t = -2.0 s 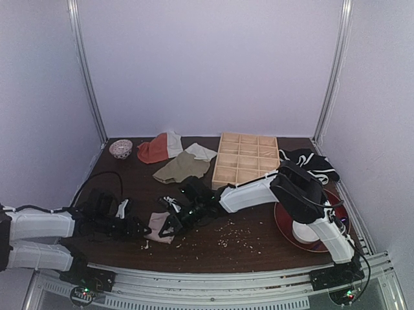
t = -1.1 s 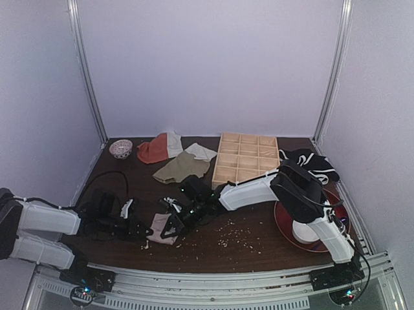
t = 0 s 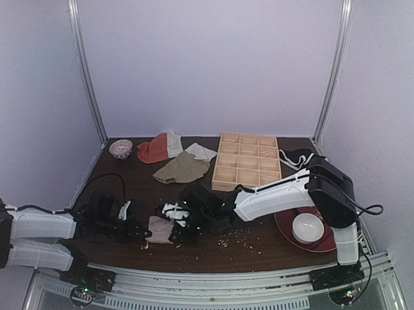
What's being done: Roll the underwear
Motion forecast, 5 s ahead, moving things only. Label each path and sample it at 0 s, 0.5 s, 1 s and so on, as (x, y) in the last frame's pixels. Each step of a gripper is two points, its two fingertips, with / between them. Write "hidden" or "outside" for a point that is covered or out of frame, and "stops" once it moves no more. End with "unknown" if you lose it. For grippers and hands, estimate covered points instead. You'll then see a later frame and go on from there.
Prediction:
pale pink underwear: (161, 230) (161, 230) (160, 230) (160, 230) (160, 230) (160, 230) (161, 229) (163, 225) (165, 223) (166, 223) (168, 225)
left gripper: (152, 235)/(152, 232) (152, 235)/(152, 232) (152, 235)/(152, 232) (152, 235)/(152, 232) (151, 236)/(151, 233) (151, 236)/(151, 233) (151, 234)/(151, 232) (149, 231)/(149, 229) (148, 229)/(148, 228) (149, 229)/(149, 227) (157, 227)/(157, 225)
right gripper: (169, 239)/(171, 241) (170, 242)/(173, 243) (172, 242)/(174, 243) (169, 242)/(172, 243) (169, 244)/(171, 245) (169, 244)/(171, 245) (164, 238)/(167, 240) (164, 232)/(166, 234) (166, 227)/(167, 229) stops

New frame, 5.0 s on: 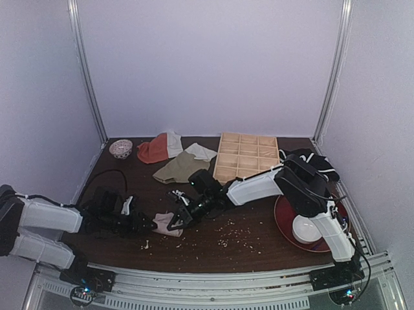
left gripper: (157, 227)/(157, 225) (161, 227)/(161, 225) (162, 226)/(162, 224) (162, 226)/(162, 224) (162, 225)/(162, 223) (162, 225)/(162, 223) (162, 225)/(162, 223) (162, 225)/(162, 223) (161, 223)/(161, 221) (158, 218)/(158, 216) (157, 217)/(157, 215)
right gripper: (168, 228)/(169, 230) (169, 229)/(170, 231) (169, 229)/(171, 231) (172, 225)/(175, 227) (174, 223)/(177, 225) (168, 231)/(171, 233) (171, 233)/(174, 235) (171, 233)/(173, 235) (170, 232)/(173, 234) (170, 229)/(172, 231) (170, 227)/(171, 229)

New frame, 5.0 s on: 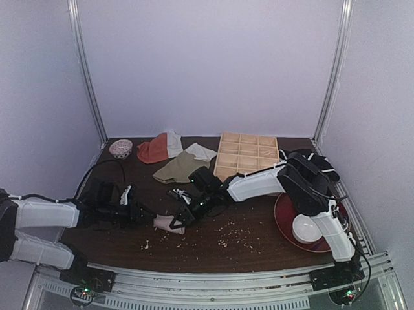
left gripper: (157, 217)/(157, 215) (160, 222)/(160, 219) (162, 222)/(162, 220) (163, 222)/(163, 219) (164, 222)/(164, 219) (164, 222)/(164, 219) (164, 222)/(164, 219) (164, 222)/(164, 219) (163, 221)/(163, 219) (160, 220)/(161, 217) (146, 215)/(149, 210)
right gripper: (169, 227)/(171, 229) (171, 227)/(173, 229) (171, 228)/(173, 230) (173, 228)/(174, 230) (178, 225)/(180, 227) (185, 212)/(188, 214) (172, 226)/(174, 228) (171, 227)/(174, 229) (171, 227)/(173, 229) stops

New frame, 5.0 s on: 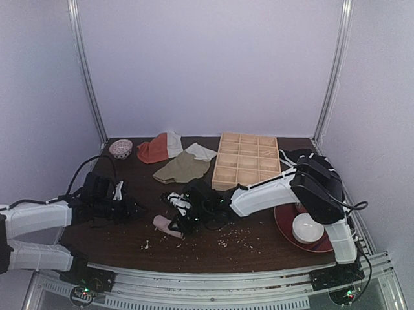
left gripper: (146, 214)/(149, 209) (140, 228)/(145, 219) (131, 245)/(145, 223) (144, 245)/(161, 222) (146, 246)/(164, 219) (149, 245)/(165, 218) (148, 244)/(166, 217) (147, 245)/(166, 218) (146, 245)/(165, 220) stops

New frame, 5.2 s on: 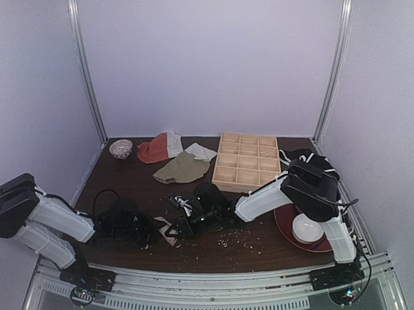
pale pink underwear: (166, 231) (166, 231) (164, 231) (164, 232) (164, 231) (164, 230) (177, 206) (190, 181) (205, 161) (223, 160) (230, 165)
left gripper: (147, 245)/(167, 223) (147, 245)/(167, 223) (147, 245)/(166, 222) (147, 245)/(166, 223) (146, 245)/(166, 223) (146, 245)/(164, 222) (166, 214)/(178, 198) (188, 181)/(193, 173) (208, 155)/(208, 153) (226, 154)/(226, 152) (233, 159)/(233, 157)
right gripper: (165, 234)/(166, 236) (167, 235)/(168, 238) (164, 236)/(166, 238) (165, 236)/(166, 238) (171, 237)/(173, 239) (180, 230)/(182, 233) (196, 215)/(197, 217) (212, 199)/(213, 202) (228, 184)/(229, 187) (248, 168)/(248, 171) (253, 173)/(254, 176)

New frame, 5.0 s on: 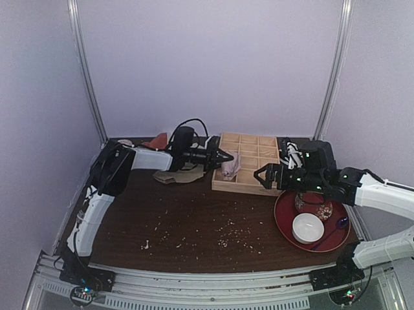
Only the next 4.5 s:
pale pink underwear: (230, 165) (228, 171) (226, 175) (225, 178) (224, 181) (223, 183) (220, 185) (216, 188) (213, 190) (212, 191)
wooden divided organizer box: (247, 163) (247, 163) (246, 164) (245, 165) (244, 166) (244, 167) (242, 168) (240, 171) (238, 172) (237, 173)
left gripper: (234, 159)/(234, 157) (231, 166)/(231, 164) (229, 172)/(230, 170) (227, 176)/(228, 174) (224, 179)/(226, 177) (223, 181)/(225, 180) (215, 185)/(225, 182) (207, 190)/(221, 186) (205, 192)/(217, 188) (204, 192)/(216, 189)
right gripper: (254, 173)/(254, 176) (255, 176)/(256, 179) (257, 179)/(257, 181) (257, 180)/(258, 182) (259, 182)/(259, 184) (260, 184)/(261, 186) (261, 184)/(262, 187) (261, 185)/(262, 188) stops

